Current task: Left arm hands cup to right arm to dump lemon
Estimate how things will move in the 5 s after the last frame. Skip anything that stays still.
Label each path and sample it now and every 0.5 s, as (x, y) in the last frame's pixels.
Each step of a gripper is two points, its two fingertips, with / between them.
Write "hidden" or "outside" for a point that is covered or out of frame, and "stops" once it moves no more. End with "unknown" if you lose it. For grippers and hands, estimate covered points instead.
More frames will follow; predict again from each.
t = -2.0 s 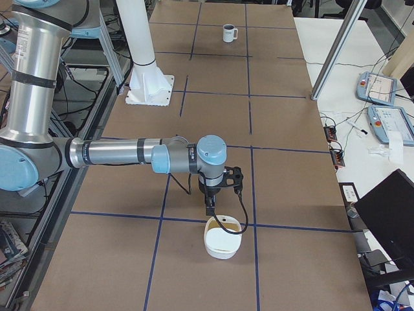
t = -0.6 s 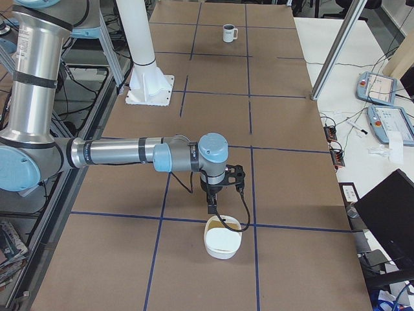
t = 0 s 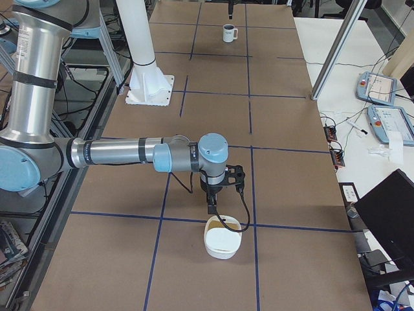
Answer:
white mug: (229, 33) (229, 33) (229, 33) (230, 32) (237, 27) (242, 29) (245, 39) (246, 47) (247, 56) (244, 62) (241, 67)
robot's left gripper: (231, 15)/(230, 21) (228, 23)/(228, 28) (229, 26)/(228, 30) (229, 28)/(229, 28) (234, 22)/(234, 22) (243, 19)/(243, 19) (243, 31)/(243, 32) (243, 41)/(243, 41) (243, 48)/(243, 48) (242, 53)/(242, 54) (236, 60)/(237, 60)
robot's right gripper: (211, 189)/(212, 211) (211, 189)/(211, 211) (210, 190)/(211, 212) (210, 190)/(211, 212) (215, 187)/(218, 208) (233, 173)/(243, 192) (247, 141)/(262, 153) (246, 107)/(260, 115) (236, 81)/(249, 88) (230, 71)/(242, 76) (228, 70)/(240, 75)

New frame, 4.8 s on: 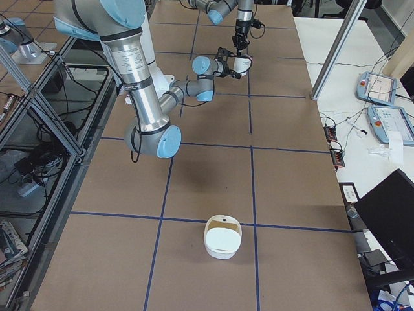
white mug: (242, 65) (238, 69) (237, 70) (236, 70) (235, 70) (235, 70) (237, 72) (242, 78) (248, 84) (242, 104) (232, 128)
robot's left gripper: (238, 58)/(238, 58) (234, 62)/(234, 62) (232, 63)/(232, 63) (231, 63)/(231, 63) (231, 63)/(231, 63) (231, 62)/(233, 63) (234, 50)/(242, 52) (234, 50)/(239, 55) (238, 47)/(237, 53) (239, 38)/(237, 45) (238, 35)/(238, 42)
robot's right gripper: (229, 70)/(241, 76) (228, 70)/(240, 76) (229, 70)/(241, 76) (229, 71)/(241, 76) (229, 71)/(240, 76) (230, 71)/(241, 76) (230, 72)/(241, 77) (234, 74)/(245, 79) (244, 85)/(253, 93) (242, 101)/(251, 110) (228, 120)/(237, 132)

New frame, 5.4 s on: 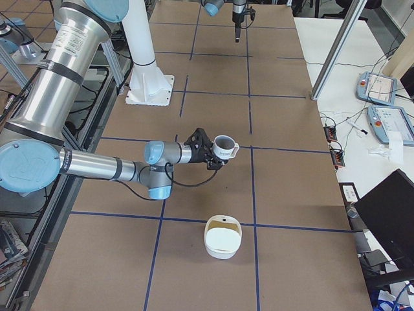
white mug: (224, 148) (220, 163) (218, 175) (224, 180) (230, 185) (231, 186) (233, 187) (233, 188) (233, 188) (235, 185) (246, 166)
yellow lemon: hidden hidden (213, 175) hidden hidden hidden (228, 224) hidden hidden hidden hidden
robot's right gripper: (220, 146)/(228, 160) (214, 164)/(219, 183) (220, 165)/(221, 185) (227, 171)/(225, 187) (234, 174)/(230, 184) (239, 181)/(233, 183) (240, 182)/(234, 179) (240, 184)/(234, 178) (240, 184)/(234, 179) (244, 177)/(237, 179) (251, 159)/(244, 171)

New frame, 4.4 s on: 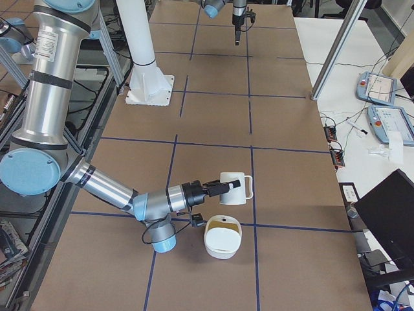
white mug: (234, 189) (244, 169) (254, 150) (256, 137) (256, 127) (255, 109) (252, 88) (246, 83) (240, 77) (239, 74) (238, 72)
robot's left gripper: (237, 40)/(237, 47) (236, 41)/(237, 47) (236, 41)/(236, 48) (236, 41)/(236, 48) (236, 41)/(236, 48) (236, 41)/(237, 48) (235, 41)/(237, 47) (234, 43)/(238, 47) (236, 45)/(242, 49) (236, 51)/(242, 56) (233, 56)/(238, 61)
robot's right gripper: (242, 180)/(236, 180) (250, 161)/(243, 172) (255, 139)/(250, 157) (254, 122)/(252, 142) (248, 119)/(256, 135) (251, 99)/(260, 110) (242, 80)/(250, 88) (240, 75)/(247, 82) (235, 77)/(242, 82) (234, 74)/(241, 79) (234, 72)/(241, 77)

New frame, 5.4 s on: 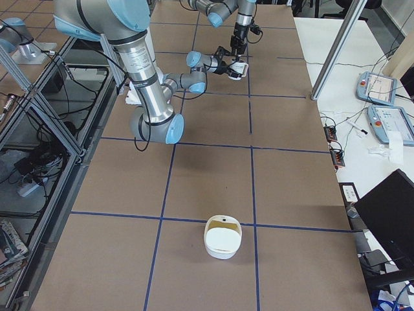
white mug: (238, 70) (238, 69) (238, 68) (238, 69) (238, 69) (238, 70) (238, 70) (243, 62) (249, 51) (255, 39) (248, 35)
robot's left gripper: (233, 58)/(237, 62) (233, 60)/(237, 63) (233, 61)/(236, 64) (233, 61)/(236, 64) (235, 63)/(235, 63) (235, 63)/(235, 63) (235, 64)/(235, 64) (241, 60)/(242, 60) (251, 50)/(252, 51) (254, 35)/(254, 35) (243, 25)/(243, 25)
robot's right gripper: (234, 70)/(241, 76) (234, 68)/(241, 74) (234, 68)/(241, 74) (234, 69)/(241, 75) (234, 70)/(241, 76) (232, 69)/(240, 76) (232, 70)/(240, 76) (232, 70)/(239, 77) (233, 69)/(241, 77) (245, 80)/(254, 87) (258, 96)/(267, 107)

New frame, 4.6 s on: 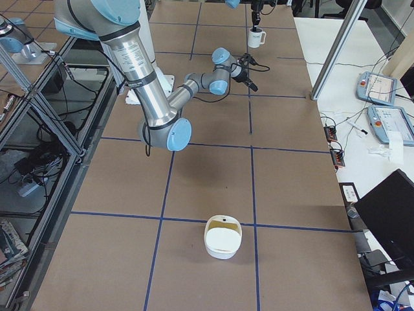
white mug: (256, 38) (247, 34) (238, 31) (233, 29) (231, 31) (228, 36) stops
robot's left gripper: (254, 33)/(254, 33) (242, 24)/(242, 25) (234, 23)/(234, 24) (232, 24)/(232, 24) (228, 29)/(228, 29) (227, 31)/(227, 31) (226, 24)/(226, 29) outside/(227, 6) outside outside outside
robot's right gripper: (247, 81)/(256, 89) (259, 98)/(267, 109) (266, 112)/(274, 125) (267, 120)/(276, 135) (261, 134)/(269, 150) (254, 143)/(262, 160) (248, 156)/(257, 174) (236, 173)/(244, 194) (207, 199)/(211, 223) (201, 205)/(203, 229) (207, 200)/(207, 223)

